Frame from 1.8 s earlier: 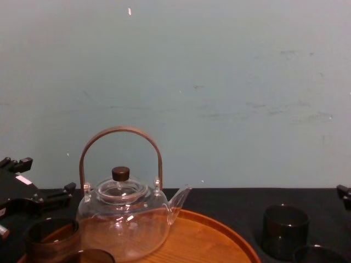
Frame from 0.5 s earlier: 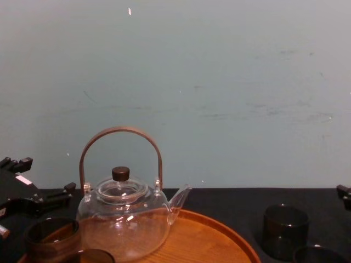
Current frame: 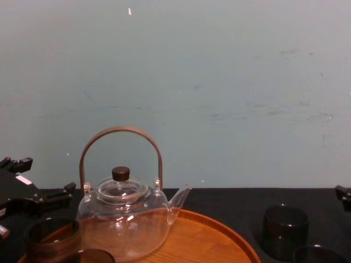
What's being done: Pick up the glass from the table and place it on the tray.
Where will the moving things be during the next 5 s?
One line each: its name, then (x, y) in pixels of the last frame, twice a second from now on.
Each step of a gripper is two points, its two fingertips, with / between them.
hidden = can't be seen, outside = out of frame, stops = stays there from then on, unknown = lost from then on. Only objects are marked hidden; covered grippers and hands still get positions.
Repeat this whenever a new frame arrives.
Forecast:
dark tinted glass: (320, 260) (320, 260) (320, 260) (320, 260) (320, 260) (320, 260) (320, 260) (320, 259) (318, 259) (307, 256) (280, 250)
right gripper: (338, 192)/(350, 174) (339, 204)/(350, 185) (338, 235)/(350, 213) (333, 260)/(350, 238) outside outside outside outside (307, 262)/(325, 260) (296, 262)/(313, 255) (267, 262)/(285, 242)

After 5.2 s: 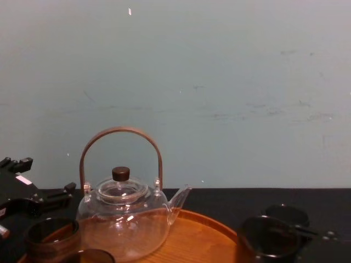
dark tinted glass: (268, 248) (208, 246) (189, 255) (185, 260) (186, 262) stops
right gripper: (253, 262)/(272, 236) (196, 262)/(215, 233) (178, 262)/(197, 251) (174, 262)/(193, 262) (163, 262)/(194, 262) (164, 257)/(201, 245) (190, 236)/(227, 198) (236, 215)/(273, 183) (297, 226)/(334, 202) (298, 229)/(335, 207) (290, 230)/(327, 209)

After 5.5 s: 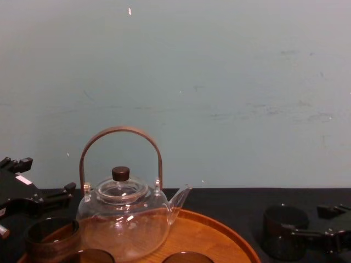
dark tinted glass: (285, 232) (285, 232) (285, 232) (285, 232) (285, 232) (285, 232) (284, 233) (282, 233) (281, 233) (281, 232) (277, 223)
right gripper: (283, 231)/(319, 212) (275, 227)/(310, 209) (267, 224)/(300, 206) (263, 223)/(297, 204) (264, 224)/(297, 205) (264, 227)/(299, 209) (263, 231)/(297, 212) (262, 235)/(294, 215) (262, 238)/(292, 217) (263, 236)/(291, 217) (260, 226)/(287, 208)

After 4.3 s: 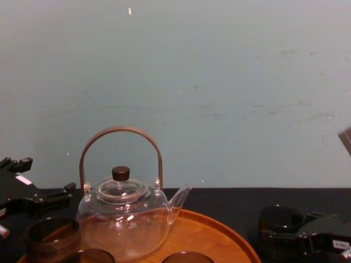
dark tinted glass: (281, 233) (281, 231) (271, 212) (238, 218) (210, 224) (205, 232) (205, 235) stops
right gripper: (263, 237)/(291, 218) (264, 233)/(291, 216) (253, 214)/(281, 197) (221, 222)/(248, 201) (194, 231)/(221, 207) (187, 239)/(215, 214) (188, 237)/(219, 212) (189, 235)/(223, 210) (215, 203)/(248, 182) (271, 195)/(304, 178) (290, 197)/(324, 181)

